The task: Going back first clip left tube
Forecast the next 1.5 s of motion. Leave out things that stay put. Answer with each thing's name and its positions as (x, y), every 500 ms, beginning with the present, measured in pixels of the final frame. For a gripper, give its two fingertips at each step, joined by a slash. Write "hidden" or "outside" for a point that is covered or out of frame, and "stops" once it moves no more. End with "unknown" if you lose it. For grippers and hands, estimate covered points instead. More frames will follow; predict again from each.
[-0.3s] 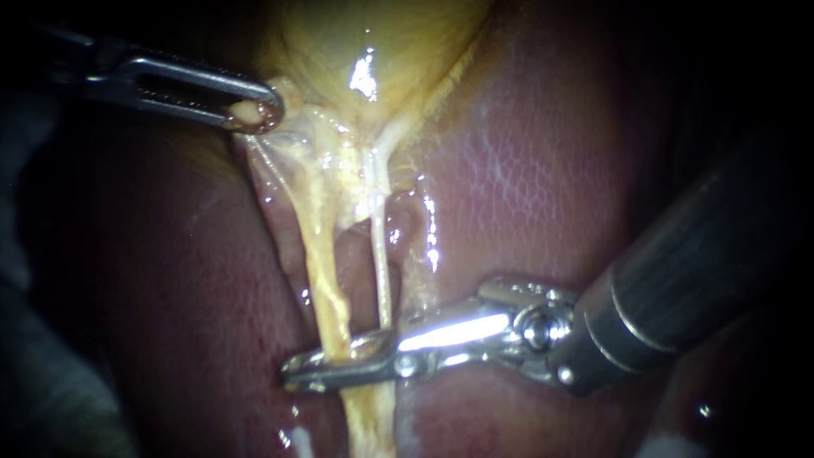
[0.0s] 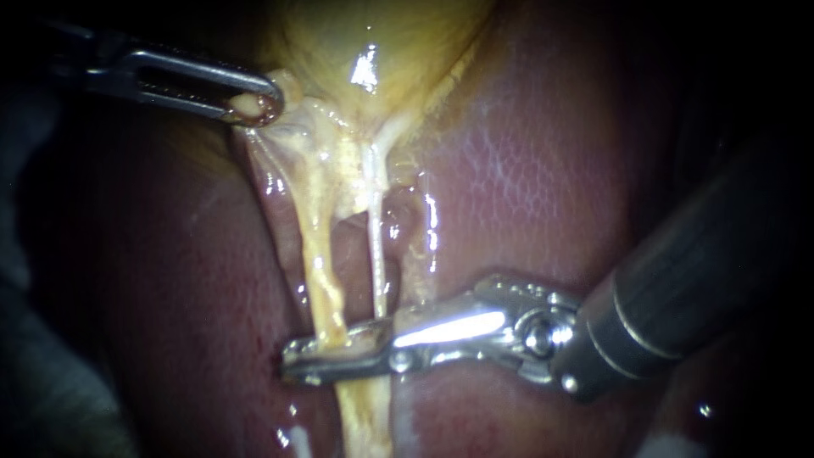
right gripper: (286, 346)/(284, 371) (309, 294)/(293, 356) (370, 284)/(368, 361) (466, 226)/(462, 309)

